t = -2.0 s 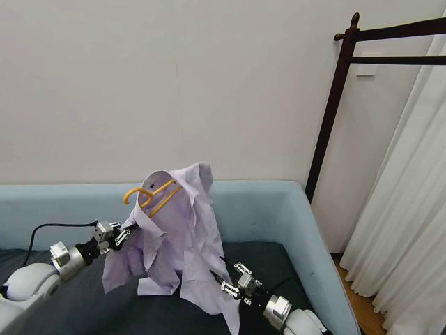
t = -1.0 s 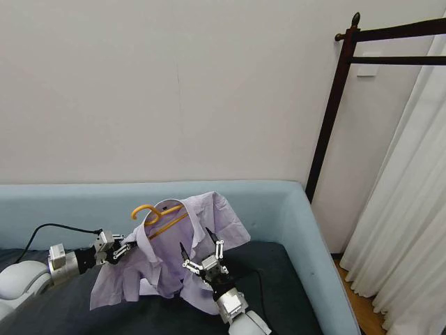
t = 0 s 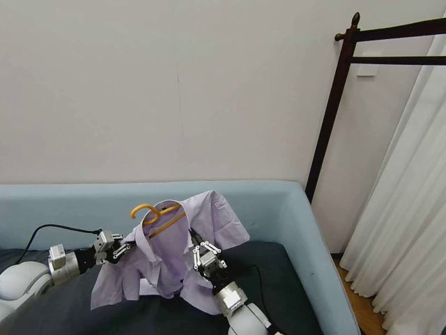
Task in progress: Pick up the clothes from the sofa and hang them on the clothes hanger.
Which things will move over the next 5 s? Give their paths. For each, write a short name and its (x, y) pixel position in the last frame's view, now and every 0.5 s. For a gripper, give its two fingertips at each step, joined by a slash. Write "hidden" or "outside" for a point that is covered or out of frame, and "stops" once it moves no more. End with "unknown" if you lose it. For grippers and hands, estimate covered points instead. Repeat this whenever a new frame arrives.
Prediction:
lavender shirt: (171, 251) (168, 253) (162, 262) (160, 276) (167, 287) (171, 290) (184, 270) (200, 246) (216, 231) (222, 225) (222, 226)
orange plastic hanger: (163, 218) (156, 221) (150, 233) (153, 251) (159, 262) (161, 266) (169, 236) (178, 191) (190, 161) (196, 154) (196, 157)
robot's left gripper: (144, 236)/(144, 236) (144, 231)/(144, 232) (125, 240)/(125, 240) (137, 260)/(137, 260) (141, 267)/(141, 268) (143, 268)/(143, 269) (141, 224)/(141, 237) (112, 175)/(130, 194) (119, 179)/(142, 196) (151, 188)/(178, 200) (170, 189)/(187, 196)
robot's right gripper: (194, 230)/(193, 230) (182, 238)/(180, 239) (216, 223)/(203, 241) (222, 235)/(212, 266) (212, 253)/(208, 272) (207, 267)/(207, 270) (217, 249)/(217, 251) (231, 205)/(231, 207) (242, 177)/(241, 179) (244, 173)/(242, 174) (244, 177)/(243, 179)

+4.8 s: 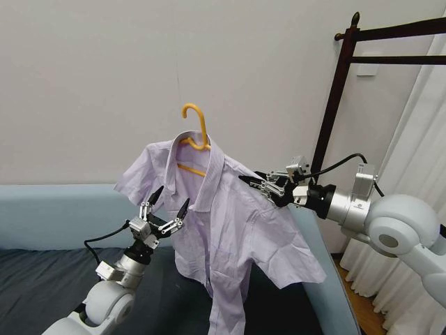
lavender shirt: (223, 225) (222, 229) (229, 223) (240, 214) (254, 210) (288, 202) (343, 176) (385, 159) (382, 164) (372, 160) (369, 160)
orange plastic hanger: (196, 155) (197, 161) (207, 156) (220, 145) (236, 137) (280, 122) (348, 90) (390, 75) (395, 85) (392, 87) (392, 88)
robot's left gripper: (164, 189)/(186, 199) (180, 191)/(188, 195) (193, 201)/(193, 201) (199, 205)/(199, 205) (187, 202)/(192, 205) (160, 208)/(180, 216) (150, 224)/(177, 231) (143, 225)/(170, 230) (138, 225)/(165, 231) (139, 228)/(167, 232) (138, 230)/(166, 234)
robot's right gripper: (245, 174)/(244, 176) (246, 179)/(244, 181) (252, 173)/(251, 175) (261, 161)/(260, 162) (275, 156)/(274, 157) (305, 143)/(303, 144) (384, 109)/(381, 110) (431, 94)/(427, 94) (422, 110)/(419, 110) (409, 104)/(406, 104) (408, 103)/(405, 103)

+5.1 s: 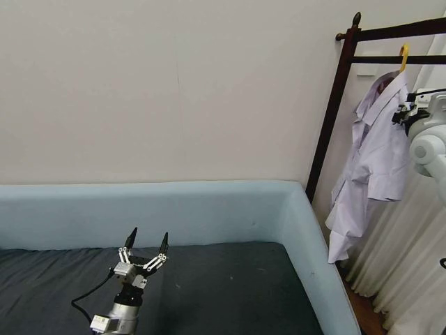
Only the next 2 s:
lavender shirt: (369, 161) (365, 167) (358, 173) (359, 170) (361, 170)
orange plastic hanger: (392, 89) (388, 95) (383, 97) stops
robot's left gripper: (137, 230)/(165, 234) (131, 231)/(159, 234) (127, 249)/(157, 244) (126, 285)/(158, 276) (123, 287)/(156, 278)
robot's right gripper: (406, 105)/(403, 105) (407, 103)/(386, 103) (364, 171)/(333, 176) (335, 254)/(304, 258) (334, 263)/(303, 266)

